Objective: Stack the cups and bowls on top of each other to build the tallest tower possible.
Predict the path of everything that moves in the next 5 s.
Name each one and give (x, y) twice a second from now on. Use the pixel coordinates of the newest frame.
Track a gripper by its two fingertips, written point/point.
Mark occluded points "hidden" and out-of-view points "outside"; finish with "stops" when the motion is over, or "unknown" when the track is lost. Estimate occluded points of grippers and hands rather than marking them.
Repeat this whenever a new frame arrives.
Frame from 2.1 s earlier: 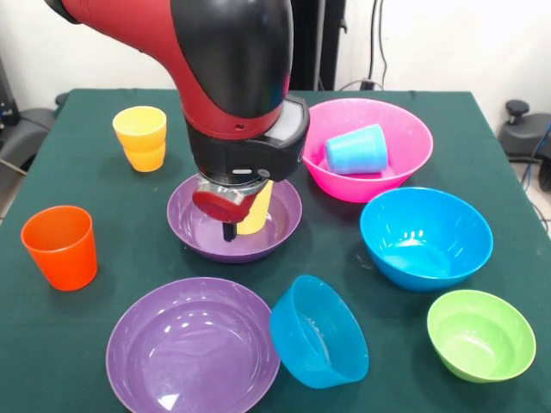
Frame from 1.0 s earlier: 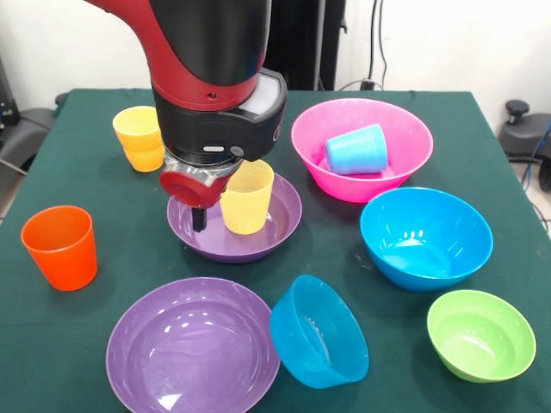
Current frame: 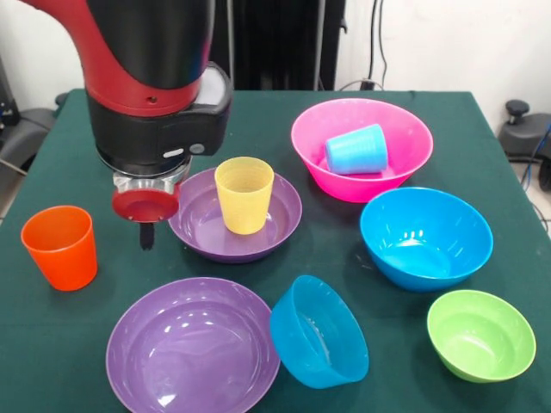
purple shallow bowl: (194, 348) (194, 348) (194, 348) (193, 348) (193, 348) (198, 348) (198, 350) (198, 357) (195, 365) (191, 360) (191, 357)
translucent blue bowl: (319, 333) (319, 333) (319, 333) (319, 333) (320, 331) (320, 326) (321, 328) (324, 336) (326, 342) (324, 338) (324, 337)
gripper: (143, 242)/(144, 210) (139, 265)/(135, 233) (145, 308)/(142, 279) (171, 311)/(167, 283) (180, 311)/(178, 284) (170, 316)/(171, 289) (180, 318)/(180, 291) (200, 318)/(197, 292) (197, 304)/(197, 304) (185, 298)/(185, 298) (185, 294)/(185, 294)

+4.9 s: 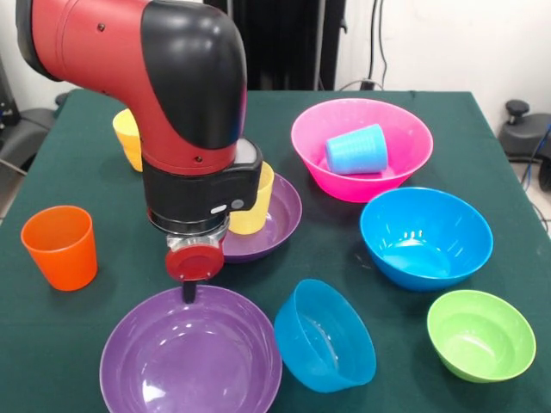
purple shallow bowl: (191, 358) (189, 354) (187, 349) (177, 330) (165, 302) (179, 276) (202, 257) (213, 221) (216, 202) (224, 193) (236, 183)
gripper: (186, 296)/(186, 296) (182, 291)/(182, 291) (181, 287)/(181, 287) (161, 266)/(161, 266) (141, 223)/(141, 223) (151, 190)/(151, 190) (167, 171)/(167, 171) (184, 139)/(184, 139) (193, 119)/(193, 119) (200, 117)/(200, 117) (209, 114)/(209, 114)

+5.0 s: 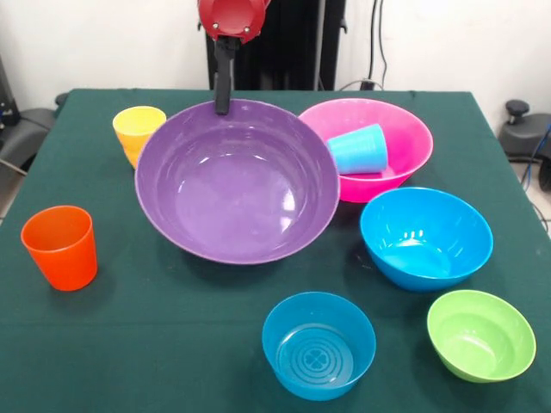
purple shallow bowl: (237, 182) (237, 177) (299, 168) (376, 160) (415, 154) (369, 151) (325, 151) (307, 149) (310, 145) (308, 135) (296, 119)
gripper: (214, 112)/(214, 112) (222, 110)/(222, 110) (271, 102)/(271, 102) (334, 102)/(334, 102) (361, 97)/(361, 97) (321, 90)/(321, 90) (291, 89)/(291, 89) (271, 89)/(271, 89) (272, 89)/(272, 89) (275, 83)/(275, 83) (262, 69)/(262, 69)

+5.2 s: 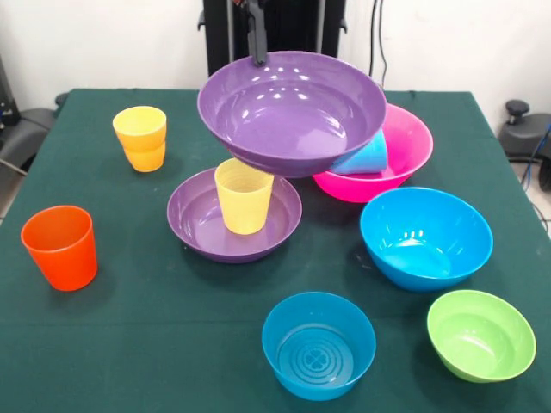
purple shallow bowl: (292, 114) (295, 106) (293, 106) (280, 111) (270, 111) (268, 110) (255, 114) (252, 114) (246, 112) (233, 110) (245, 114)
gripper: (258, 60)/(258, 60) (264, 54)/(264, 54) (259, 58)/(259, 58) (245, 65)/(245, 65) (240, 63)/(240, 63) (238, 62)/(238, 62) (228, 68)/(228, 68) (229, 68)/(229, 68) (220, 66)/(220, 66) (207, 64)/(207, 64) (224, 71)/(224, 71)

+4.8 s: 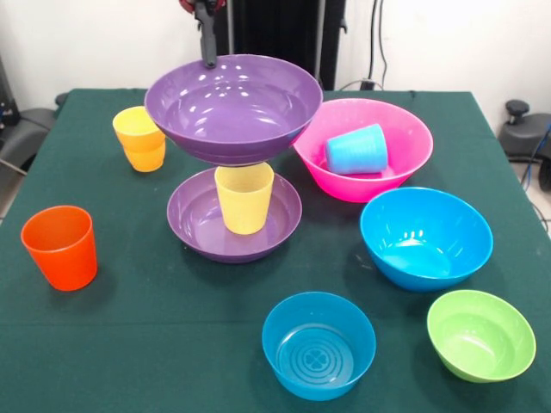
purple shallow bowl: (233, 109) (263, 121) (289, 130) (290, 132) (279, 133) (252, 131) (245, 130) (257, 135) (267, 140) (252, 142) (240, 141)
gripper: (210, 65)/(210, 65) (237, 77)/(237, 77) (259, 88)/(259, 88) (265, 92)/(265, 92) (252, 92)/(252, 92) (229, 89)/(229, 89) (225, 89)/(225, 89) (235, 96)/(235, 96) (242, 102)/(242, 102) (232, 103)/(232, 103) (221, 102)/(221, 102)

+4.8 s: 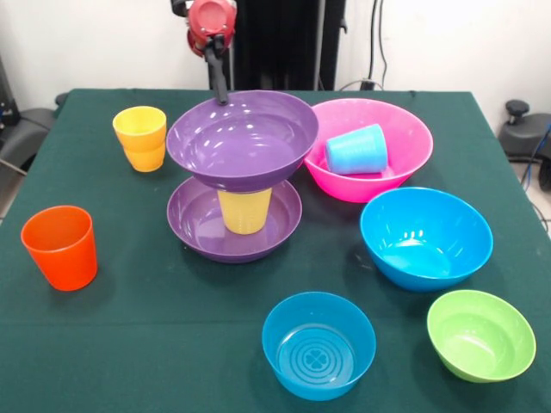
purple shallow bowl: (242, 141) (238, 141) (235, 142) (241, 144) (243, 144) (241, 143) (240, 177) (193, 275) (161, 331) stops
translucent blue bowl: (319, 346) (319, 346) (319, 346) (319, 346) (319, 346) (319, 346) (319, 346) (323, 352) (326, 355) stops
pale yellow cup: (244, 195) (244, 195) (244, 195) (244, 195) (244, 195) (244, 195) hidden (217, 217) (216, 216) (227, 210) (233, 211)
purple shallow bowl: (234, 214) (234, 214) (234, 214) (234, 214) (234, 214) (234, 214) (234, 214) (234, 214) (234, 213) (230, 206) (225, 202)
gripper: (224, 102)/(224, 102) (219, 102)/(219, 102) (217, 103)/(217, 103) (221, 105)/(221, 105) (223, 105)/(223, 105) (222, 105)/(222, 105) (219, 101)/(216, 107) (216, 100)/(213, 105) (218, 98)/(214, 104) (221, 169)/(215, 171) (226, 204)/(209, 198)

